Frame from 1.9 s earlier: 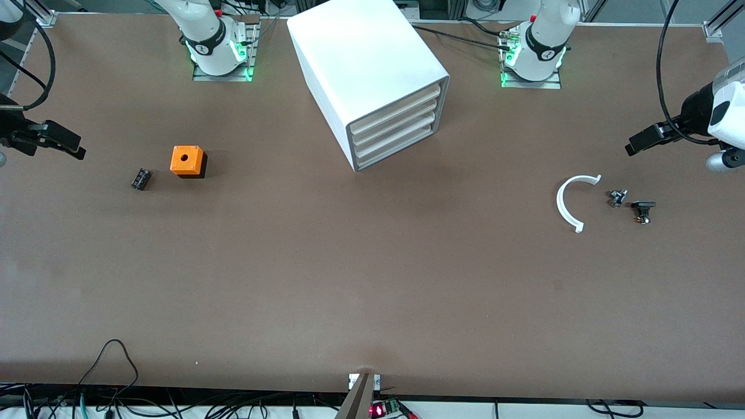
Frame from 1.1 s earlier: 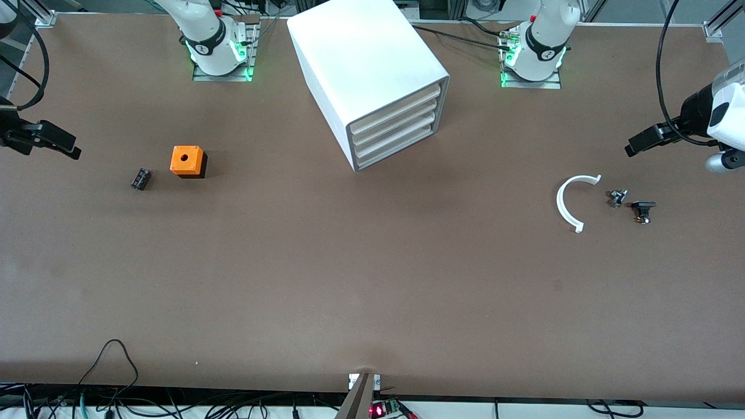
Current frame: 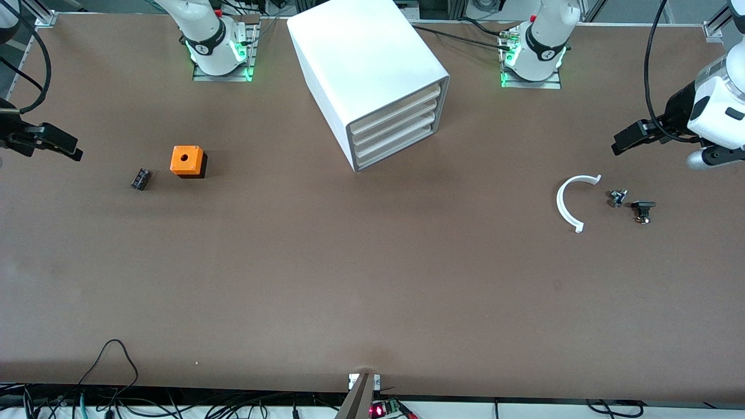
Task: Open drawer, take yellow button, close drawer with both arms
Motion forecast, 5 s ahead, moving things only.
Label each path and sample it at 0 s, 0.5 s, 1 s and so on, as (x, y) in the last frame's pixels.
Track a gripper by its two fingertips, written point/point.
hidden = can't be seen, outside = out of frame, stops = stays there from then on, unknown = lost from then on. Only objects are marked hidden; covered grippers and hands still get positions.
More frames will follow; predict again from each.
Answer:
white top drawer: (383, 79) (383, 79) (383, 79) (383, 79) (383, 79) (383, 79) (387, 87) (410, 126) (413, 133) stops
robot's left gripper: (614, 151)/(656, 141) (560, 157)/(599, 152) (491, 141)/(515, 142) (457, 119)/(471, 124) (423, 103)/(439, 113) (406, 99)/(420, 109) (410, 103)/(416, 107) (440, 143)/(444, 146) (448, 153)/(463, 161) (525, 173)/(550, 186) (604, 153)/(641, 167)
robot's right gripper: (33, 153)/(78, 157) (32, 152)/(77, 157) (32, 152)/(77, 157) (36, 155)/(81, 158) (52, 159)/(96, 161) (75, 166)/(119, 157) (103, 180)/(141, 157) (141, 188)/(175, 158) (271, 181)/(291, 142) (359, 160)/(367, 121) (391, 157)/(389, 120)

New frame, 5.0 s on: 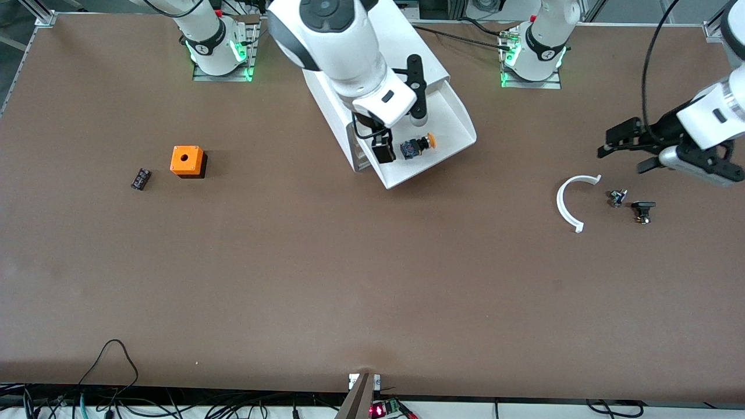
yellow button with black body: (418, 145) (418, 145) (418, 145) (418, 145) (418, 145) (420, 144) (425, 141) (426, 141) (391, 177) (316, 217) (225, 232)
robot's left gripper: (597, 156)/(634, 170) (620, 145)/(665, 144) (614, 146)/(658, 138) (622, 147)/(665, 137) (626, 147)/(669, 137) (626, 147)/(669, 137) (626, 148)/(669, 137) (626, 148)/(669, 137) (625, 149)/(667, 139) (571, 168)/(610, 155) (493, 190)/(521, 172)
robot's right gripper: (390, 158)/(388, 121) (400, 156)/(394, 122) (404, 155)/(397, 122) (406, 156)/(397, 123) (407, 158)/(400, 126) (407, 154)/(402, 131) (407, 151)/(403, 137) (417, 147)/(415, 133) (387, 173)/(391, 158) (298, 223)/(310, 209) (206, 220)/(221, 213)

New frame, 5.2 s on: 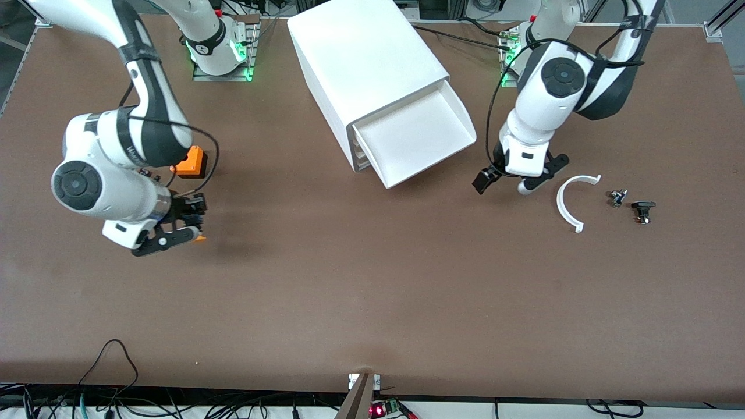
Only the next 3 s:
white top drawer: (413, 133) (407, 123) (389, 90) (383, 80) stops
yellow button with black body: (197, 229) (170, 233) (175, 226) stops
robot's left gripper: (480, 191)/(505, 173) (440, 166)/(465, 148) (405, 126)/(431, 111) (411, 131)/(437, 115) (482, 181)/(512, 168) (570, 167)/(608, 156) (621, 145)/(663, 134)
robot's right gripper: (186, 216)/(201, 211) (158, 222)/(172, 218) (170, 218)/(183, 213) (149, 219)/(180, 211) (134, 212)/(171, 205) (123, 190)/(167, 190) (20, 162)/(70, 172)

